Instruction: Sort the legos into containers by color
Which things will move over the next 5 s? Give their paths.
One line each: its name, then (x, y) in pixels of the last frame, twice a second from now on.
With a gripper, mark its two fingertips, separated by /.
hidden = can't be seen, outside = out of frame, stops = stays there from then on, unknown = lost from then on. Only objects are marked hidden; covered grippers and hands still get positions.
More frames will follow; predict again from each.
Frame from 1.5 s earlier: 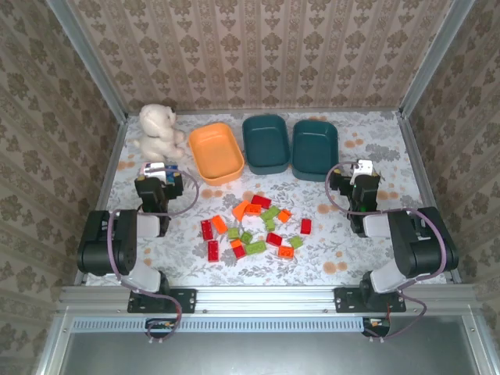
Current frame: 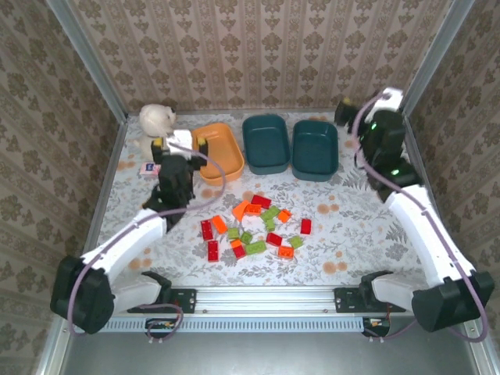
short red lego brick: (305, 226) (306, 226) (307, 226) (308, 226) (309, 210) (311, 153) (312, 157) (312, 159) hidden (312, 159) (312, 159)
robot's left gripper: (162, 140)/(195, 139) (194, 176)/(221, 170) (202, 204)/(227, 200) (203, 206)/(228, 202) (205, 206)/(230, 202) (207, 207)/(232, 203) (207, 204)/(232, 197) (200, 215)/(222, 203) (213, 230)/(228, 218) (216, 231)/(231, 221) (215, 230)/(229, 222)
robot's right gripper: (348, 104)/(381, 111) (301, 199)/(326, 199) (298, 232)/(318, 231) (301, 225)/(314, 226) (304, 213)/(312, 214) (308, 149)/(316, 151) (308, 157)/(318, 159) (305, 132)/(321, 135) (277, 197)/(292, 195) (278, 205)/(290, 202) (277, 205)/(290, 203)

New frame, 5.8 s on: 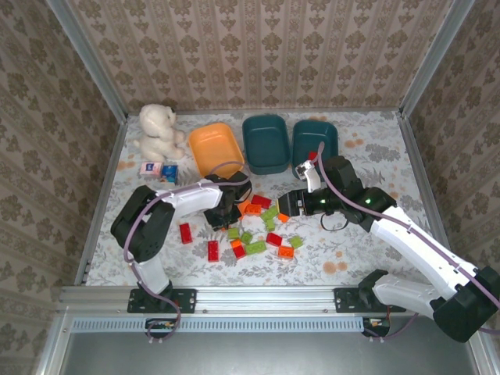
long orange lego brick: (222, 223) (219, 185) (216, 154) stops
long red lego brick: (185, 233) (185, 233) (185, 233) (185, 233) (185, 233) (185, 233) (185, 233) (185, 233) hidden hidden (265, 141)
robot's left gripper: (219, 227)/(226, 223) (215, 189)/(223, 185) (210, 155)/(217, 152) (211, 161)/(219, 157) (208, 160)/(223, 154) (195, 135)/(212, 124) (151, 187)/(168, 173) (125, 219)/(142, 205) (128, 224)/(145, 210) (133, 223)/(150, 209) (172, 207)/(188, 196)
robot's right gripper: (277, 205)/(290, 203) (276, 200)/(289, 198) (266, 183)/(280, 183) (267, 183)/(282, 184) (275, 188)/(291, 189) (263, 203)/(280, 199) (200, 231)/(216, 222) (178, 236)/(197, 229) (176, 240)/(194, 233) (189, 232)/(197, 229) (245, 152)/(253, 151)

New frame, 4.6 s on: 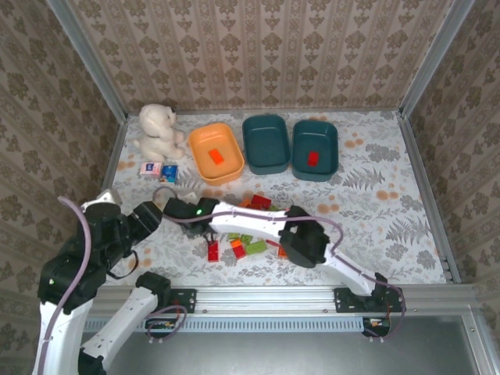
long red lego brick: hidden (265, 141) (310, 141) (313, 145) stops
small green lego brick: (233, 233) (233, 233) (233, 233) (233, 233) (233, 233) (233, 233) (233, 233) (232, 231) (239, 198) (255, 151) (264, 153)
robot's left gripper: (138, 220)/(155, 207) (184, 203)/(201, 193) (217, 189)/(234, 182) (225, 188)/(242, 183) (226, 199)/(244, 197) (226, 227)/(243, 223) (226, 235)/(240, 232) (227, 234)/(237, 232) (232, 201)/(240, 199) (256, 146)/(262, 145) (259, 150)/(269, 148)
robot's right gripper: (195, 225)/(202, 222) (265, 142)/(273, 143) (306, 140)/(314, 142) (309, 147)/(318, 150) (302, 128)/(315, 132) (278, 174)/(292, 175) (279, 191)/(292, 191) (277, 192)/(290, 193) (277, 191)/(290, 192) (283, 181)/(297, 182) (288, 182)/(303, 183)

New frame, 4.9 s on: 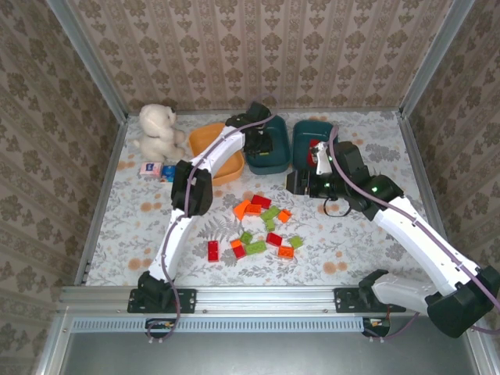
long red lego brick: (212, 251) (212, 251) (212, 251) (212, 251) (213, 249) (213, 242) (269, 202) (324, 162) (323, 165) stops
robot's left gripper: (259, 151)/(267, 150) (258, 149)/(271, 147) (227, 127)/(242, 120) (160, 210)/(175, 201) (147, 231)/(163, 222) (156, 231)/(172, 223) (195, 220)/(209, 213) (215, 203)/(230, 198) (220, 199)/(236, 195) (221, 195)/(237, 192) (228, 206)/(243, 208)
robot's right gripper: (287, 182)/(302, 184) (290, 184)/(305, 186) (265, 203)/(281, 197) (206, 248)/(222, 239) (207, 253)/(223, 248) (209, 240)/(217, 237) (301, 150)/(309, 152) (321, 159)/(329, 160) (319, 165)/(328, 167) (315, 151)/(329, 154) (289, 174)/(305, 174)

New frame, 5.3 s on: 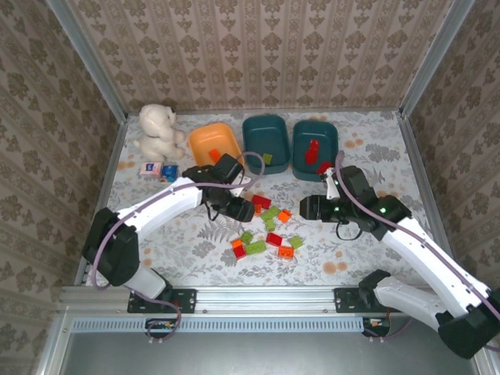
small orange lego brick: (284, 216) hidden (284, 216) hidden hidden (220, 158) (215, 165) (212, 171) stops
robot's left gripper: (233, 211)/(249, 217) (275, 211)/(288, 221) (279, 209)/(290, 217) (280, 213)/(289, 220) (284, 210)/(290, 215) (232, 151)/(240, 151) (214, 169)/(222, 170) (208, 171)/(218, 173) (205, 168)/(223, 170) (173, 167)/(196, 158) (165, 196)/(185, 183)
robot's right gripper: (301, 208)/(317, 209) (318, 216)/(334, 217) (327, 219)/(343, 221) (327, 218)/(343, 220) (327, 216)/(343, 219) (312, 204)/(327, 207) (293, 199)/(309, 201) (290, 199)/(306, 201) (274, 212)/(290, 210) (249, 241)/(262, 231) (249, 248)/(261, 235)

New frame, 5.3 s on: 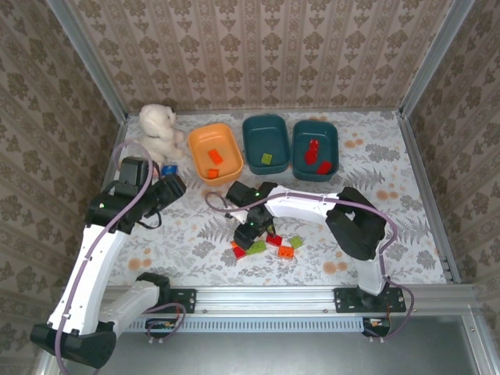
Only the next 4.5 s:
robot's left gripper: (159, 200)/(178, 186) (159, 200)/(179, 186) (160, 199)/(179, 185) (159, 199)/(178, 185) (159, 200)/(178, 186) (159, 199)/(178, 185) (175, 196)/(193, 184) (202, 186)/(221, 176) (206, 184)/(225, 175) (207, 183)/(226, 174)
robot's right gripper: (244, 245)/(255, 232) (241, 242)/(251, 230) (242, 239)/(254, 227) (245, 248)/(257, 235) (242, 242)/(252, 231) (244, 241)/(251, 234) (251, 207)/(258, 203) (265, 153)/(272, 152) (272, 162)/(280, 161) (263, 162)/(276, 162)

